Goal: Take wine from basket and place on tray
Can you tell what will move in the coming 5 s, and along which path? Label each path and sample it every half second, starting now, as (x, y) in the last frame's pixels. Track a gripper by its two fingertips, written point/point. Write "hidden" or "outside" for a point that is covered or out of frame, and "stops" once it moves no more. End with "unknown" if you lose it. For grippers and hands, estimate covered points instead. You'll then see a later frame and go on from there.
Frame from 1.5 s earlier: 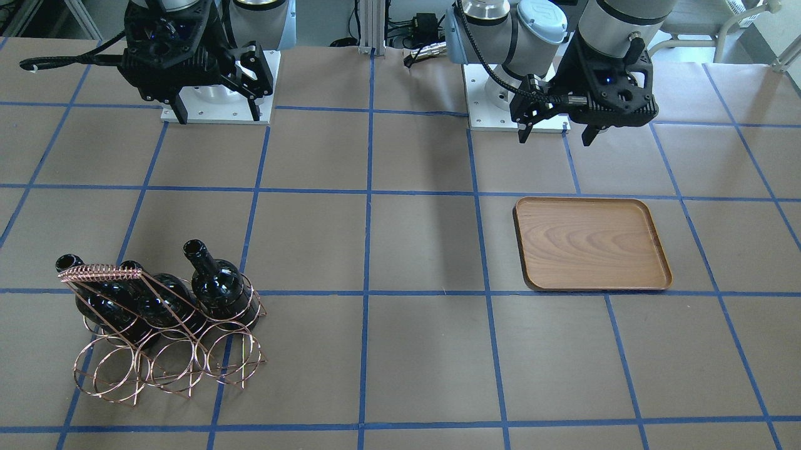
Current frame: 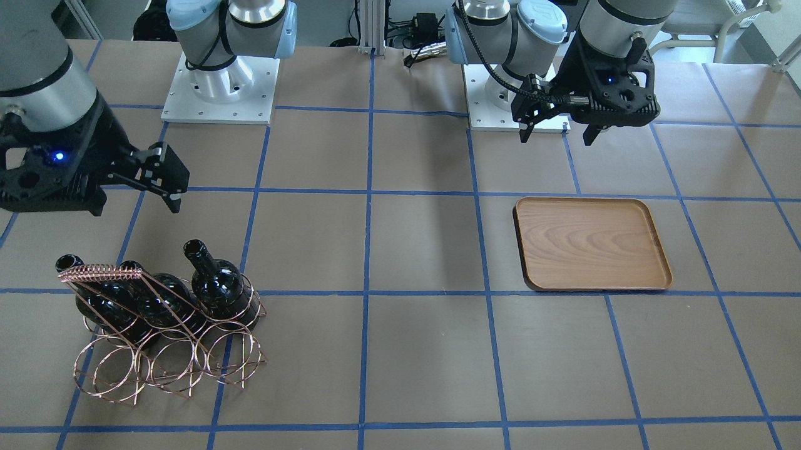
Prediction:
dark wine bottle: (163, 301) (163, 301) (163, 301) (163, 301) (163, 301) (163, 301) (145, 247) (190, 219) (277, 220) (365, 221) (417, 221)
robot's left gripper: (582, 142)/(524, 140) (581, 143)/(523, 140) (581, 143)/(523, 141) (581, 144)/(523, 142) (580, 144)/(523, 142) (581, 144)/(524, 142) (583, 141)/(525, 139) (583, 140)/(525, 138) (594, 138)/(535, 138) (608, 140)/(548, 140) (632, 144)/(572, 144)
robot's right gripper: (174, 206)/(102, 209) (170, 268)/(100, 276) (166, 285)/(108, 293) (156, 277)/(108, 283) (154, 277)/(114, 282) (144, 276)/(120, 279) (120, 206)/(93, 209) (135, 126)/(107, 127) (251, 145)/(228, 143) (375, 181)/(355, 177) (432, 187)/(414, 182)

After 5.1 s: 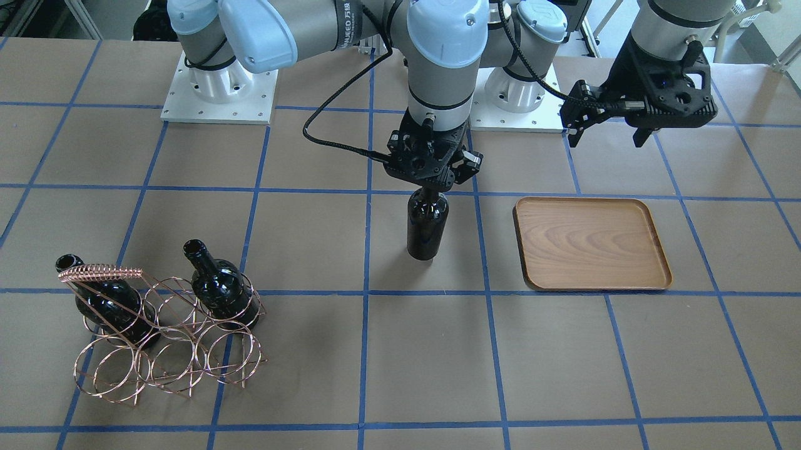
robot's left gripper: (633, 144)/(573, 145) (633, 144)/(573, 144) (633, 144)/(574, 144) (625, 150)/(566, 149) (578, 149)/(518, 145) (516, 149)/(457, 142) (481, 169)/(427, 159) (466, 183)/(417, 174) (457, 194)/(416, 186) (453, 197)/(420, 190) (455, 199)/(429, 194)
robot's right gripper: (438, 186)/(420, 181) (449, 186)/(419, 177) (422, 175)/(366, 166) (274, 136)/(207, 132) (206, 136)/(133, 135) (209, 145)/(136, 145) (211, 145)/(138, 145) (209, 145)/(136, 145) stops

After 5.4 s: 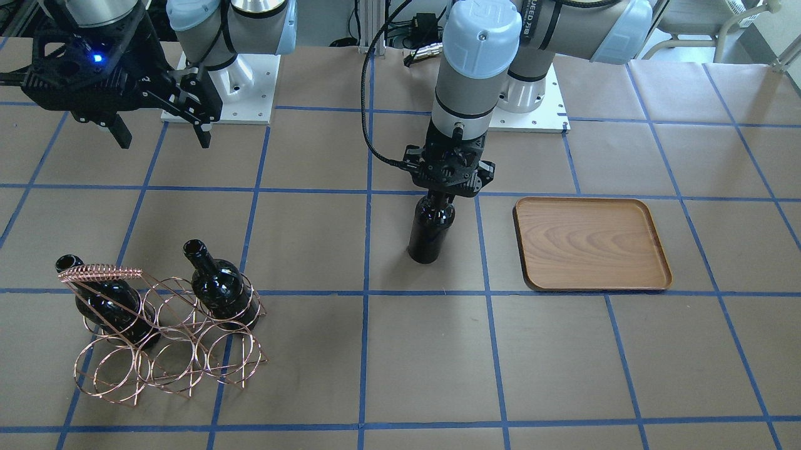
dark wine bottle: (432, 222) (490, 222) (548, 222) (609, 222) (621, 219) (611, 215) (617, 218) (622, 220) (617, 221) (614, 224) (613, 228)
robot's left gripper: (450, 199)/(432, 196) (476, 195)/(456, 191) (586, 194)/(564, 190) (662, 196)/(641, 192) (662, 200)/(643, 196) (645, 196)/(627, 192) (645, 195)/(627, 191) (658, 198)/(640, 195) (653, 200)/(635, 196) (652, 200)/(634, 196) (662, 198)/(627, 191)

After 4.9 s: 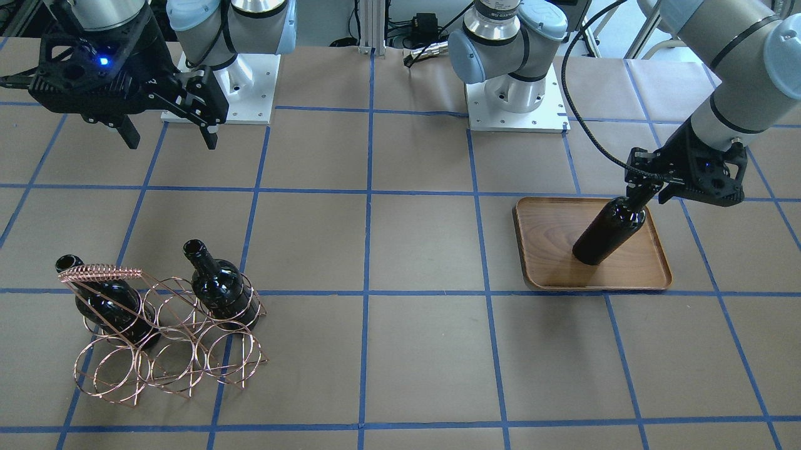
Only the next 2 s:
robot's left gripper: (655, 199)/(631, 194) (678, 182)/(626, 176) (659, 153)/(602, 156) (600, 145)/(542, 149) (566, 138)/(509, 138)

